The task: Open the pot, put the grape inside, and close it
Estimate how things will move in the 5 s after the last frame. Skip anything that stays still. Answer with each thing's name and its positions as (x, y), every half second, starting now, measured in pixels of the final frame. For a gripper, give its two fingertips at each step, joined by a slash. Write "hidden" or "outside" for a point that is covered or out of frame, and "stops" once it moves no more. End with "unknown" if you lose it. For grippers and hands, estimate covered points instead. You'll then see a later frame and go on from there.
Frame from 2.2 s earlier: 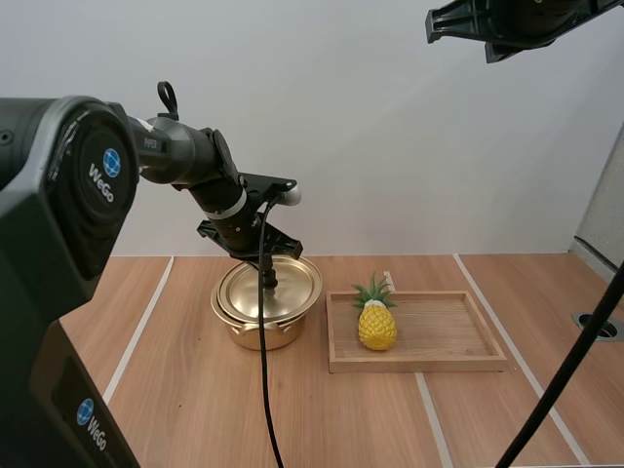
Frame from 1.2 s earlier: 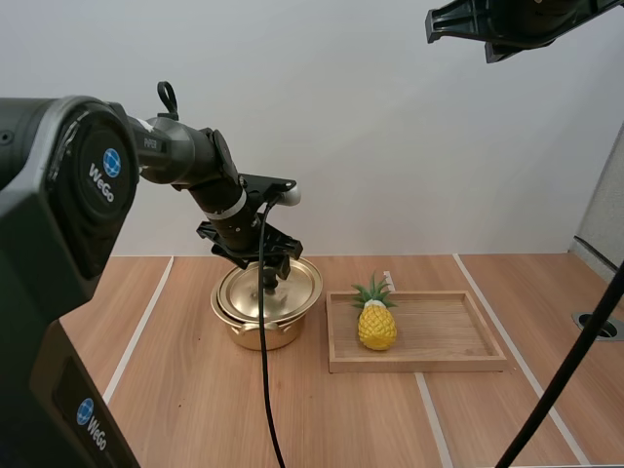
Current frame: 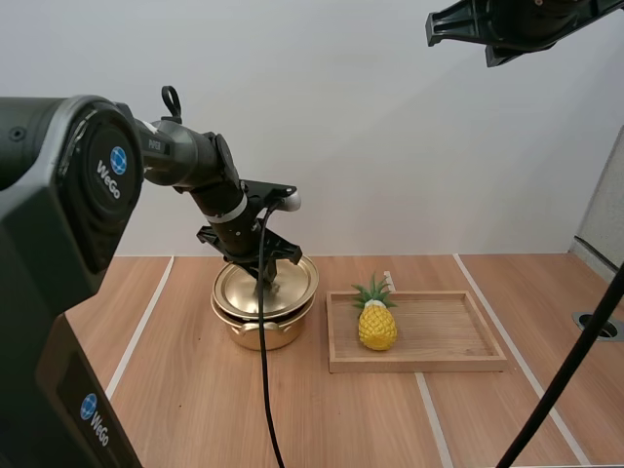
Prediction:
robot's left gripper: (259, 273)/(273, 277) (252, 278)/(266, 281) (253, 276)/(267, 281) (255, 284)/(269, 289) (255, 285)/(268, 289) (240, 286)/(276, 300) (239, 205)/(277, 219) (209, 103)/(255, 120) outside outside outside
robot's right gripper: (491, 54)/(491, 54) (491, 54)/(491, 54) (489, 54)/(489, 54) (489, 54)/(489, 54) (489, 54)/(489, 54) (489, 54)/(489, 54) (489, 54)/(489, 54) (489, 54)/(489, 54) (487, 35)/(487, 35) outside outside

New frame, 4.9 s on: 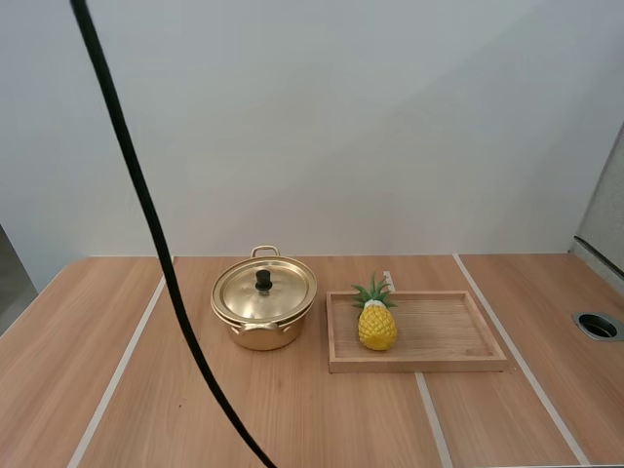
robot's left gripper: outside outside outside outside (31, 83)/(31, 83) (133, 235)/(133, 235) (163, 299)/(163, 299) (169, 325)/(169, 325) (176, 334)/(176, 334) stops
robot's right gripper: outside outside outside outside (550, 125)/(550, 125) (479, 260)/(479, 260) (465, 305)/(465, 305) (458, 338)/(458, 338) (456, 350)/(456, 350) stops

